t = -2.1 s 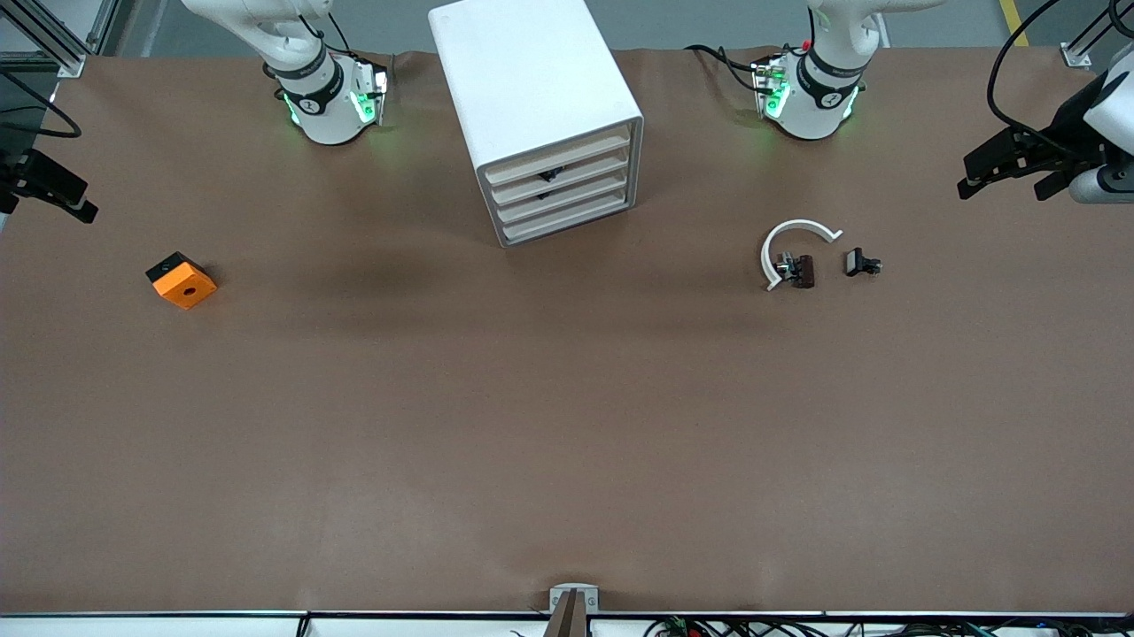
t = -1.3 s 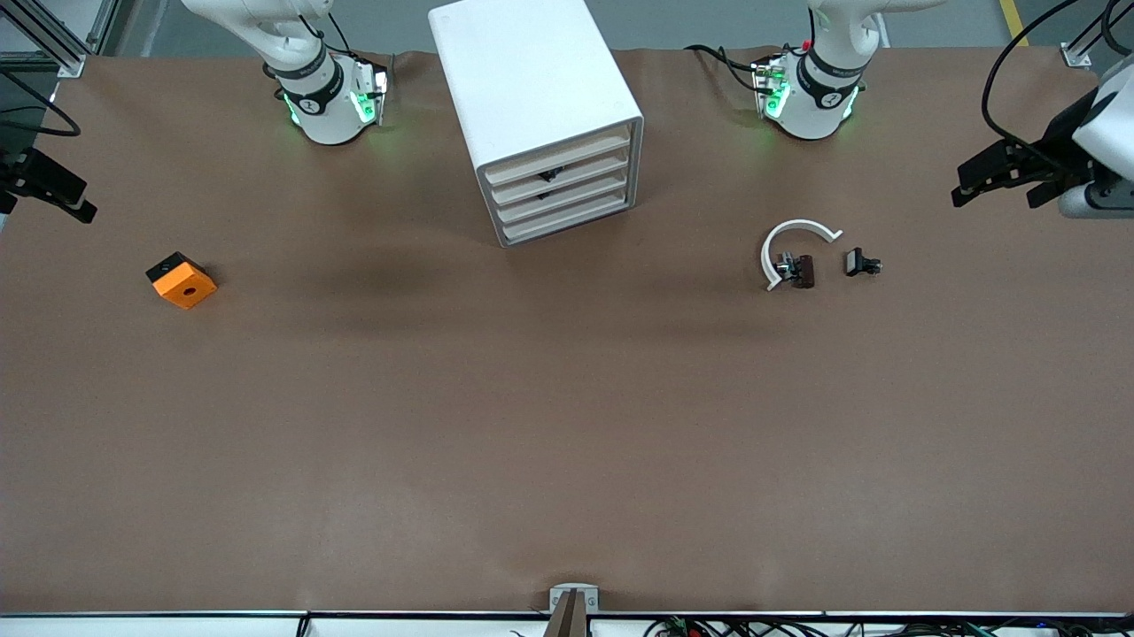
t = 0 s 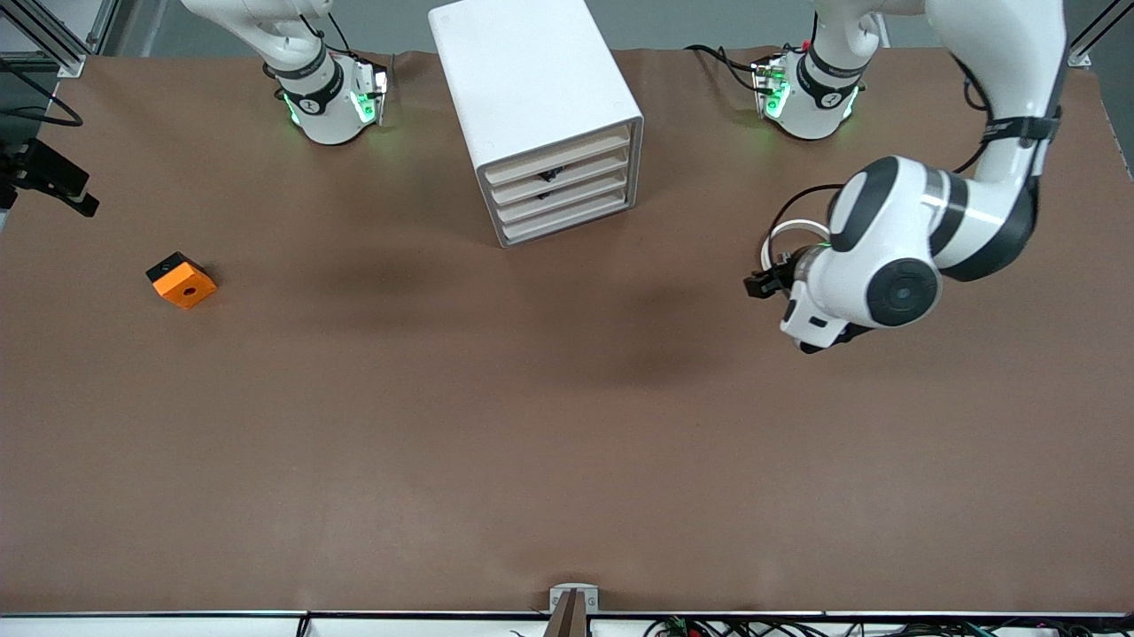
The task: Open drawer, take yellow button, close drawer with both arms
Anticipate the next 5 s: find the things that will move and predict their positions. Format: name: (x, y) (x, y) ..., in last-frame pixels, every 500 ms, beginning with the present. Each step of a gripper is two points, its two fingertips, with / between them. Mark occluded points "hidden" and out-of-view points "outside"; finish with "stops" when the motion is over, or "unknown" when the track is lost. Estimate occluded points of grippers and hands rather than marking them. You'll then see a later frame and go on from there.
white cabinet drawer: (539, 101) (539, 101) (539, 101) (539, 101) (539, 101) (539, 101) (539, 101) (539, 101) (540, 104) (550, 127) (560, 154)
robot's left gripper: (759, 275)/(810, 255) (695, 263)/(731, 222) (662, 247)/(683, 203) (643, 227)/(653, 193) (616, 192)/(621, 168) (600, 161)/(604, 141) (604, 151)/(606, 137) (597, 140)/(597, 133) (597, 140)/(597, 135) (608, 169)/(609, 165) (625, 203)/(625, 198)
robot's right gripper: (15, 202)/(91, 210) (23, 197)/(98, 205) (26, 200)/(102, 207) (31, 204)/(106, 211) (37, 201)/(111, 209) (50, 200)/(127, 206) (65, 205)/(141, 210) (105, 226)/(178, 228) (131, 231)/(200, 228) (308, 194)/(371, 213) (421, 195)/(472, 224)

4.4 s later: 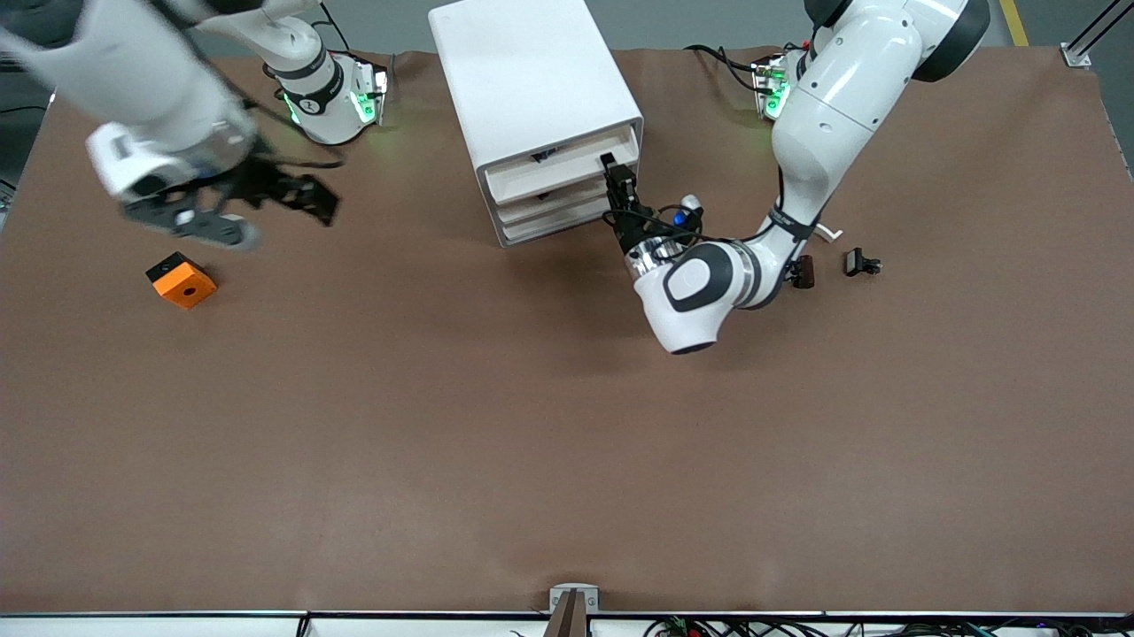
white cabinet drawer: (547, 122) (558, 149) (569, 176) (578, 197) stops
yellow button with black base: hidden hidden hidden (594, 204) (596, 207) (598, 209) (602, 211) (574, 218) (418, 255) (298, 309) (258, 339)
robot's left gripper: (604, 159)/(604, 155) (623, 197)/(623, 192) (635, 218)/(635, 214) (641, 227)/(642, 221) (646, 243)/(650, 217) (648, 257)/(655, 221) (664, 286)/(676, 242) (679, 329)/(698, 278) (692, 348)/(727, 307) (695, 359)/(733, 321) (654, 329)/(701, 300)
robot's right gripper: (264, 202)/(329, 218) (404, 199)/(458, 223) (498, 186)/(540, 222) (547, 191)/(585, 226) (552, 200)/(589, 235) (555, 206)/(586, 236) (565, 210)/(593, 236) (578, 211)/(595, 227) (424, 242)/(449, 254) (281, 315)/(306, 321) (238, 359)/(260, 362)

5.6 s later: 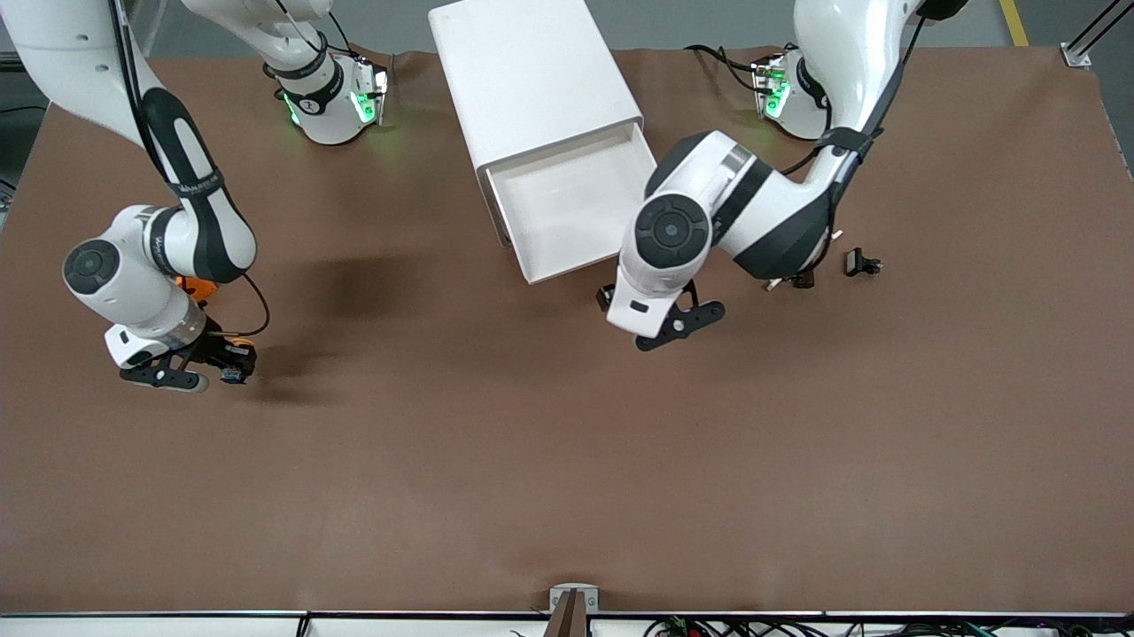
white cabinet drawer: (579, 202) (579, 202) (579, 202) (573, 185) (563, 160) (551, 131) (542, 110) (539, 101) stops
robot's left gripper: (619, 299)/(669, 277) (599, 284)/(649, 265) (587, 278)/(638, 261) (574, 262)/(625, 246) (560, 238)/(608, 221) (544, 209)/(590, 189) (536, 190)/(581, 169) (534, 184)/(579, 163) (549, 213)/(593, 190) (624, 280)/(671, 253) (720, 260)/(778, 241)
robot's right gripper: (227, 367)/(246, 370) (241, 363)/(260, 366) (224, 362)/(261, 368) (198, 362)/(245, 368) (128, 318)/(186, 319) (76, 273)/(141, 272) (50, 271)/(117, 271) (18, 234)/(88, 234) (31, 223)/(100, 222) (38, 204)/(108, 203) (35, 204)/(107, 202)

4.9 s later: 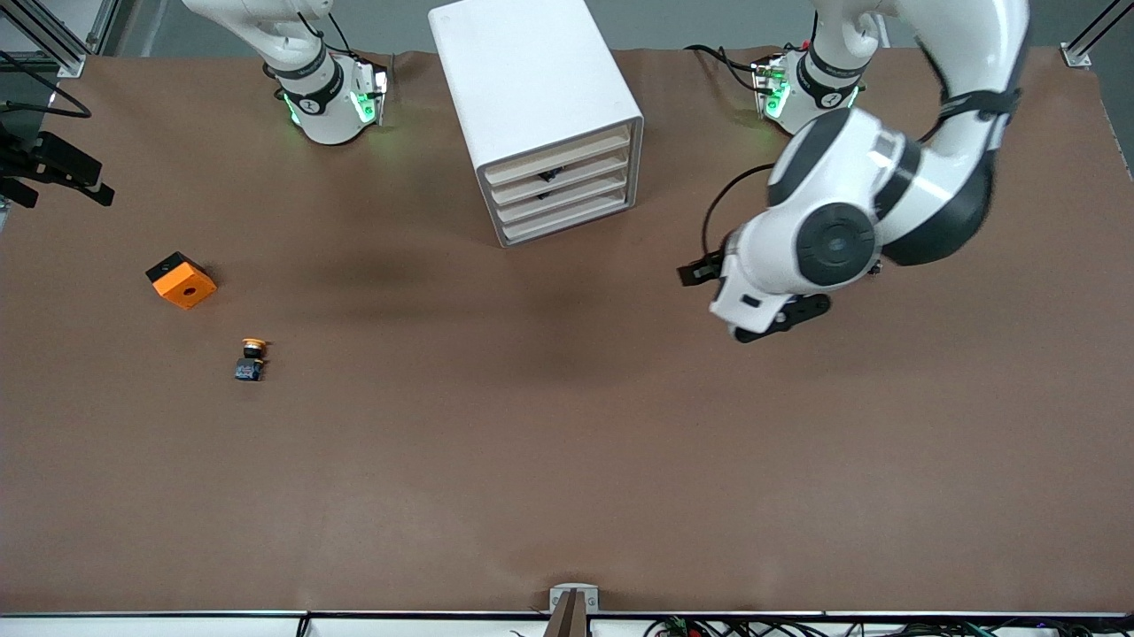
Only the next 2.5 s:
robot's left gripper: (694, 269)/(749, 248) (801, 217)/(865, 207) (907, 187)/(968, 186) (958, 210)/(1027, 211) (975, 241)/(1048, 240) (978, 240)/(1052, 238)

